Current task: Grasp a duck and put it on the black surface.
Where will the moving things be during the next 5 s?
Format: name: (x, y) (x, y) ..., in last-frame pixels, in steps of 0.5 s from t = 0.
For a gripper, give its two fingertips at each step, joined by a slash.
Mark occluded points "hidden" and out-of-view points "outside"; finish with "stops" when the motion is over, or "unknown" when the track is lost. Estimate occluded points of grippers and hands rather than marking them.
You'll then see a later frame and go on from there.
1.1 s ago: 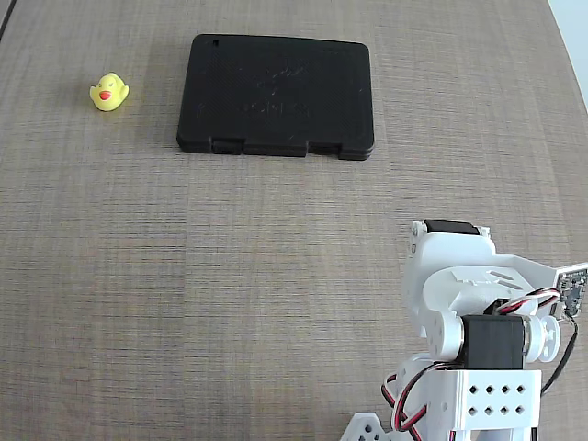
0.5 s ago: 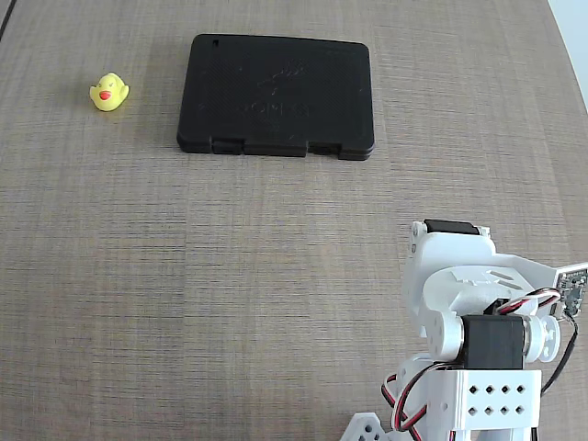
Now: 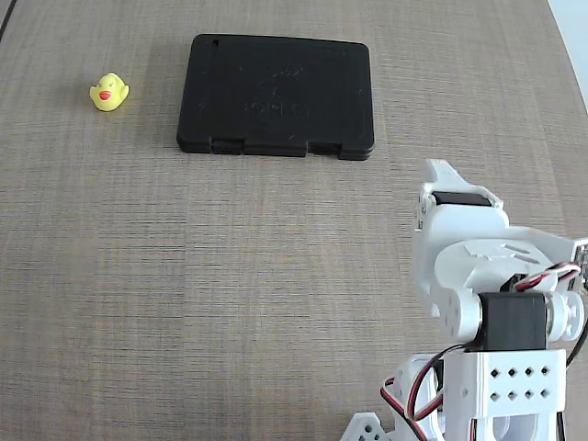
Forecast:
yellow rubber duck: (109, 93) (109, 93) hidden hidden hidden hidden hidden hidden hidden (277, 64) (274, 66)
gripper: (414, 206)/(419, 165) (263, 122)/(245, 72) (114, 121)/(89, 82) (95, 130)/(72, 95) (109, 114)/(88, 79) (113, 110)/(94, 77) (116, 105)/(113, 99) (120, 103)/(117, 98) (206, 60)/(204, 53) (276, 78)/(275, 72) (274, 81)/(271, 65)

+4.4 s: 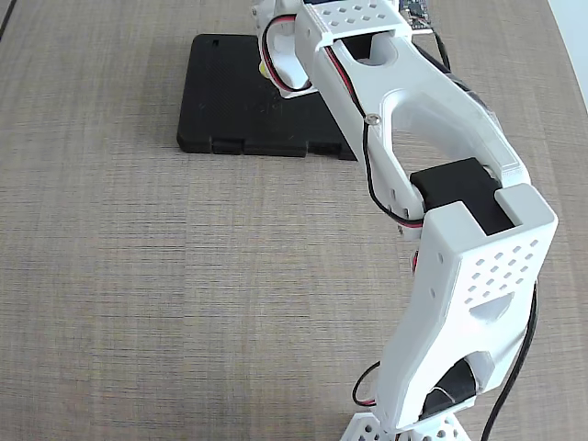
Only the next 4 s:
gripper: (277, 73)/(276, 67) (274, 78)/(272, 69) (279, 85)/(272, 51) (385, 58)/(385, 51) (403, 149)/(403, 148) (414, 174)/(414, 173) (412, 203)/(412, 202) (410, 216)/(410, 216) unknown

